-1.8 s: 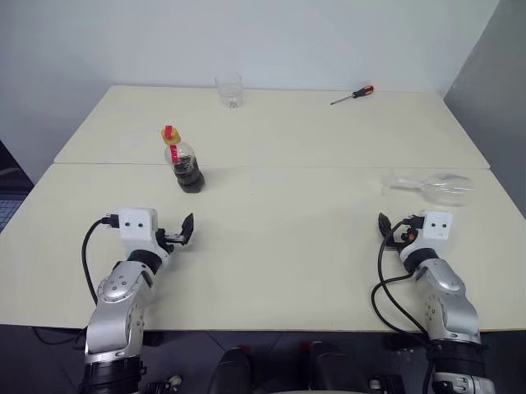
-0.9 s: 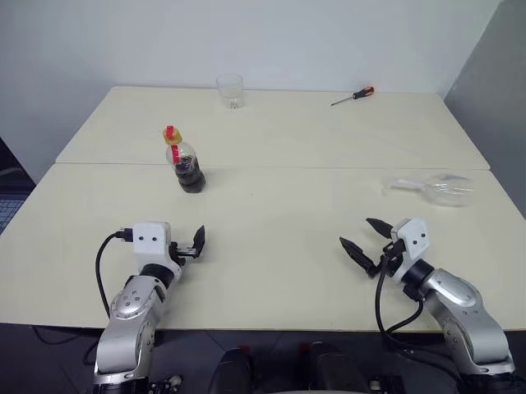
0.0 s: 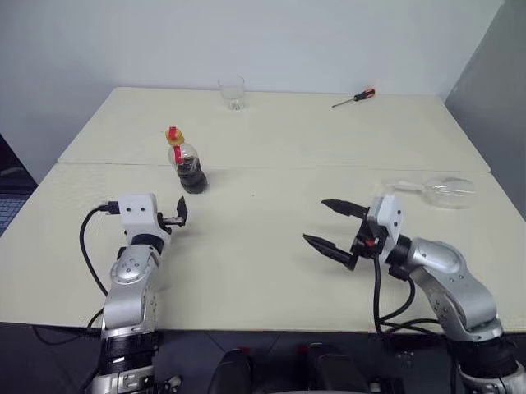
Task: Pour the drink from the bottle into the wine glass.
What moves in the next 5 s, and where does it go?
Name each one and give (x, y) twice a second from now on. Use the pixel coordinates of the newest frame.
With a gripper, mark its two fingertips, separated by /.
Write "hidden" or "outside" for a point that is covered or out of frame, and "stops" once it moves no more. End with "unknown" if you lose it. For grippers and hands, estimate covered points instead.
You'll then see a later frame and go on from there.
plastic bottle of dark drink: (187, 165) (187, 165) (187, 165) (195, 165) (202, 164) (223, 172) (240, 182) (256, 191) (266, 197) (268, 197) (269, 220)
yellow bottle cap with red tape: (173, 135) (173, 135) (173, 135) (184, 136) (194, 137) (219, 144) (236, 151) (254, 157) (265, 161) (267, 161) (270, 183)
left gripper: (138, 198)/(182, 195) (154, 180)/(195, 177) (170, 164)/(207, 162) (178, 163)/(212, 160) (187, 161)/(217, 159) (214, 162)/(236, 166) (237, 169)/(256, 178) (259, 176)/(275, 189) (273, 181)/(287, 196) (275, 182)/(289, 197) (281, 206)/(290, 224)
right gripper: (302, 235)/(321, 201) (290, 223)/(308, 190) (277, 212)/(297, 181) (277, 209)/(297, 178) (276, 206)/(297, 176) (272, 194)/(292, 164) (261, 186)/(280, 156) (251, 177)/(269, 148) (242, 170)/(257, 146) (245, 164)/(253, 150) (252, 191)/(251, 176)

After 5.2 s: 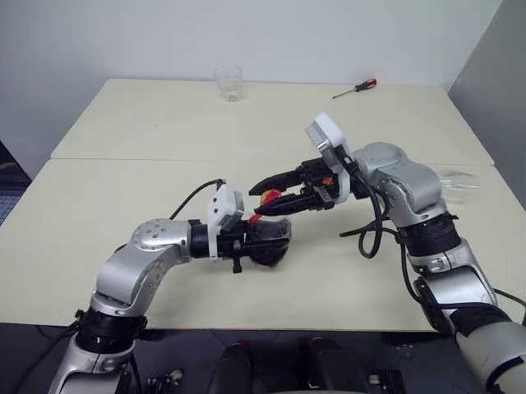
plastic bottle of dark drink: (269, 235) (262, 221) (262, 206) (263, 205) (264, 204) (265, 212) (268, 236) (263, 218) (259, 204) stops
yellow bottle cap with red tape: (271, 198) (260, 184) (260, 170) (262, 168) (264, 164) (265, 172) (273, 195) (263, 178) (257, 163) stops
left gripper: (284, 222)/(290, 241) (274, 207)/(282, 224) (271, 192)/(281, 208) (272, 190)/(282, 207) (272, 188)/(283, 204) (276, 199)/(284, 216) (284, 224)/(290, 242) (274, 205)/(283, 222) (267, 189)/(278, 205) stops
right gripper: (254, 211)/(248, 193) (255, 188)/(258, 163) (237, 162)/(256, 140) (235, 157)/(255, 140) (238, 165)/(251, 152) (239, 176)/(245, 163) (251, 212)/(247, 193) (248, 188)/(255, 163) (238, 173)/(257, 145) (232, 162)/(255, 135) (256, 168)/(277, 140)

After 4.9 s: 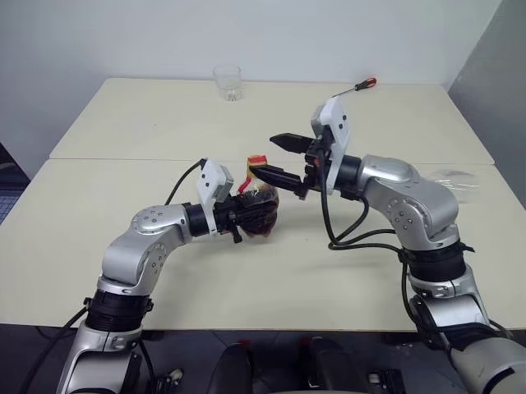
plastic bottle of dark drink: (259, 204) (257, 203) (258, 201) (259, 203) (262, 201) (264, 199) (264, 199) (264, 197) (264, 195) (267, 197) (268, 198)
yellow bottle cap with red tape: (257, 163) (256, 163) (257, 161) (258, 163) (261, 161) (262, 159) (261, 158) (261, 156) (261, 154) (266, 156) (267, 159)
right gripper: (248, 167)/(270, 139) (287, 168)/(307, 144) (257, 180)/(274, 152) (254, 170)/(273, 143) (270, 168)/(289, 143) (267, 168)/(283, 144) (253, 158)/(268, 138) (253, 148)/(263, 133) (252, 138)/(258, 128) (265, 118)/(269, 111) (262, 149)/(275, 130)

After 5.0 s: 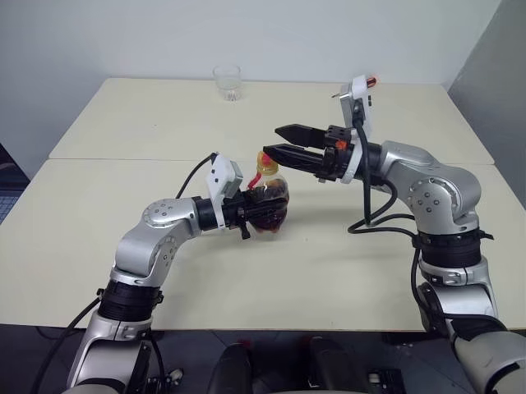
plastic bottle of dark drink: (268, 198) (269, 198) (269, 198) (269, 198) (269, 199) (269, 199) (269, 199) (263, 211) stops
yellow bottle cap with red tape: (267, 159) (268, 158) (268, 158) (268, 158) (268, 159) (269, 159) (270, 157) (287, 137) (316, 160) (339, 188) (363, 216)
left gripper: (275, 185)/(287, 201) (275, 185)/(287, 201) (275, 185)/(287, 202) (275, 185)/(287, 202) (276, 186)/(288, 203) (276, 186)/(288, 203) (276, 186)/(288, 202) (274, 199)/(282, 215) (273, 202)/(282, 219) stops
right gripper: (262, 149)/(275, 130) (249, 164)/(261, 144) (248, 163)/(261, 144) (261, 167)/(272, 146) (258, 169)/(268, 149) (250, 162)/(260, 146) (252, 157)/(259, 145) (271, 135)/(277, 124) (299, 159)/(313, 149) (320, 183)/(346, 176) (341, 207)/(380, 203)

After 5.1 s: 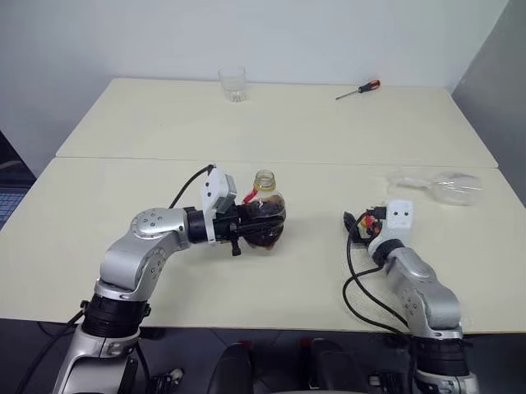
plastic bottle of dark drink: (265, 213) (233, 189) (163, 159) (153, 161) (171, 162) (185, 163) (185, 164) (184, 164) (187, 163) (183, 165) (182, 166)
left gripper: (275, 202)/(284, 219) (229, 173)/(250, 181) (144, 154)/(173, 152) (133, 156)/(161, 154) (151, 156)/(180, 154) (169, 156)/(197, 156) (162, 163)/(200, 166) (159, 171)/(198, 177) (186, 190)/(222, 199) (276, 193)/(297, 222) (298, 187)/(317, 217)
right gripper: (345, 212)/(386, 209) (296, 210)/(321, 183) (228, 212)/(249, 181) (223, 209)/(245, 181) (244, 209)/(266, 182) (253, 206)/(276, 182) (253, 205)/(276, 183) (252, 205)/(276, 183) (278, 209)/(302, 189) (366, 179)/(387, 185) (402, 162)/(408, 190)

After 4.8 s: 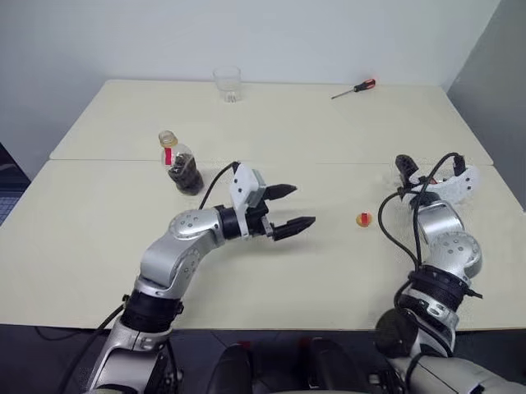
plastic bottle of dark drink: (182, 166) (182, 166) (184, 165) (187, 164) (184, 165) (170, 169) (178, 167) stops
clear wine glass: (436, 185) (436, 185) (438, 186) (440, 185) (439, 176) (378, 135) (288, 128) (274, 156) (276, 165) (279, 168) (280, 170)
left gripper: (298, 188)/(316, 218) (298, 185)/(318, 215) (299, 183)/(319, 212) (298, 182)/(319, 211) (298, 179)/(319, 208) (284, 191)/(305, 220) (224, 185)/(255, 204) (207, 177)/(241, 193) (209, 175)/(243, 191) (212, 173)/(245, 190) (193, 173)/(229, 184)
right gripper: (400, 160)/(407, 189) (405, 165)/(409, 193) (410, 172)/(412, 194) (415, 180)/(416, 187) (415, 175)/(416, 182) (356, 145)/(361, 147) (274, 142)/(287, 144) (263, 165)/(278, 167) (268, 178)/(283, 175) (273, 186)/(289, 178) (297, 208)/(312, 195)

